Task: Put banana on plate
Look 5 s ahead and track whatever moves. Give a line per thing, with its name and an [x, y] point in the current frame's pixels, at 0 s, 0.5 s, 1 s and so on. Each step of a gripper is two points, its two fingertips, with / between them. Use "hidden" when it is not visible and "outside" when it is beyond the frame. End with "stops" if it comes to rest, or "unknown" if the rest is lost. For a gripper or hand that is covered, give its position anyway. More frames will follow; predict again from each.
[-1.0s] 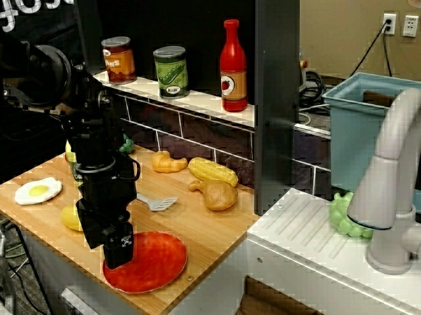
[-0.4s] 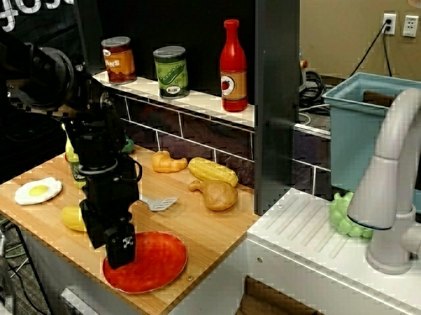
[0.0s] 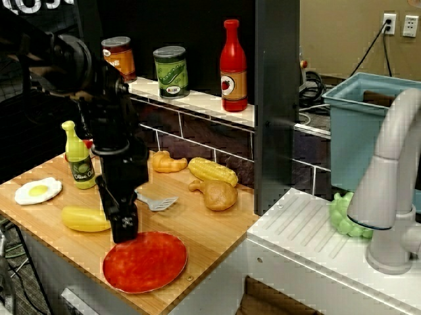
yellow toy banana: [93, 219] [93, 219] [93, 219] [93, 219] [93, 220] [91, 212] [91, 210] [104, 203] [121, 205] [123, 236] [127, 248]
black robot gripper: [126, 239]/[112, 217] [99, 216]/[98, 193] [84, 210]/[89, 188] [78, 210]/[86, 189] [78, 215]/[87, 193] [84, 227]/[90, 206] [88, 228]/[90, 212] [102, 220]/[104, 203] [119, 225]/[120, 206] [121, 258]/[122, 237] [126, 270]/[127, 249]

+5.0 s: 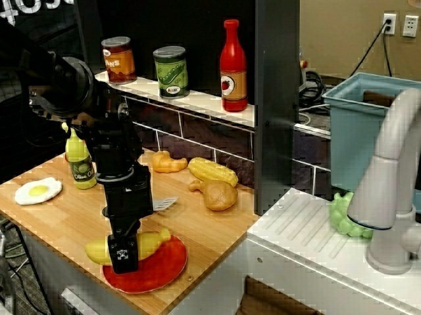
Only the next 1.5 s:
yellow toy banana: [127, 248] [131, 256] stops

